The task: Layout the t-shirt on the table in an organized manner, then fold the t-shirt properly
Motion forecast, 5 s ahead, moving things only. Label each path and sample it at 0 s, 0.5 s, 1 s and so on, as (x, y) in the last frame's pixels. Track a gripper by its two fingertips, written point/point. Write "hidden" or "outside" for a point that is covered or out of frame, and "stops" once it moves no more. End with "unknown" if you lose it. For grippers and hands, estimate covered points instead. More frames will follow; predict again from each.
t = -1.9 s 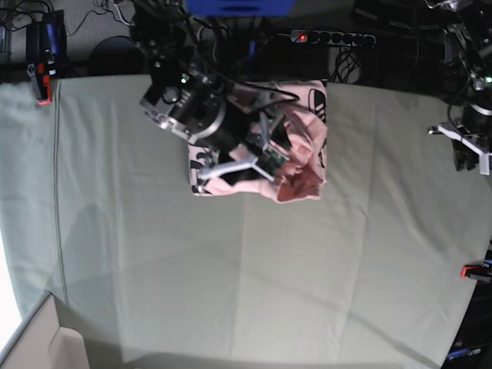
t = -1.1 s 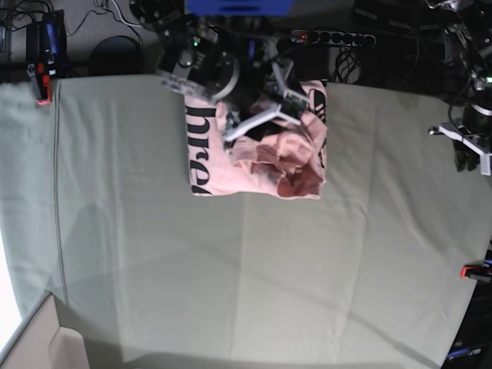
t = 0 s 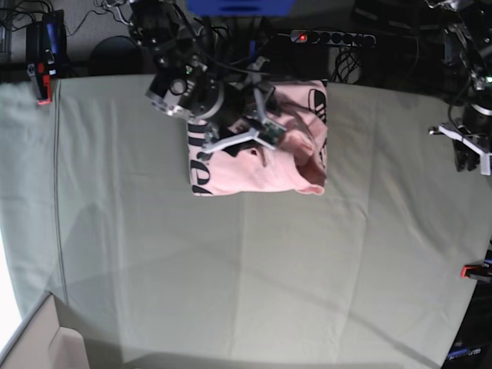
robot's left gripper: (467, 166)/(460, 166) (468, 167)/(460, 167) (468, 166)/(460, 167) (467, 166)/(459, 166) (467, 167)/(459, 167) (467, 167)/(459, 167) (467, 166)/(459, 166) (467, 166)/(459, 166) (468, 165)/(460, 166) (468, 162)/(460, 162) (443, 166)/(419, 162)
robot's right gripper: (274, 113)/(259, 138) (285, 93)/(274, 119) (285, 117)/(273, 143) (262, 135)/(256, 144) (270, 136)/(268, 138) (308, 98)/(307, 100) (307, 92)/(300, 111) (288, 130)/(284, 137) (298, 138)/(295, 145) (297, 149)/(295, 155) (281, 172)/(274, 182)

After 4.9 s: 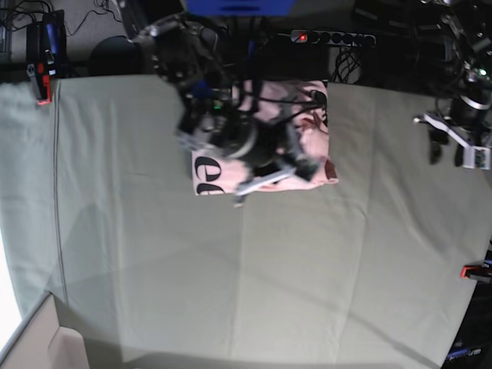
pink printed t-shirt: (260, 136) (260, 136) (260, 136) (260, 136) (262, 136) (239, 141) (217, 146) (198, 151) (201, 154) stops
robot's left gripper: (453, 162)/(431, 160) (383, 175)/(357, 166) (361, 180)/(319, 164) (327, 146)/(288, 132) (308, 136)/(301, 134) (304, 185)/(298, 181) (215, 185)/(214, 178) (205, 195)/(206, 183) (203, 253)/(198, 214) (356, 275)/(328, 246) (463, 120)/(454, 117)
robot's right gripper: (299, 163)/(295, 170) (244, 175)/(219, 201) (243, 170)/(218, 196) (243, 170)/(218, 196) (238, 172)/(212, 198) (128, 200)/(97, 213) (72, 157)/(41, 162) (68, 149)/(37, 151) (63, 153)/(32, 156) (62, 124)/(33, 127) (58, 50)/(58, 50)

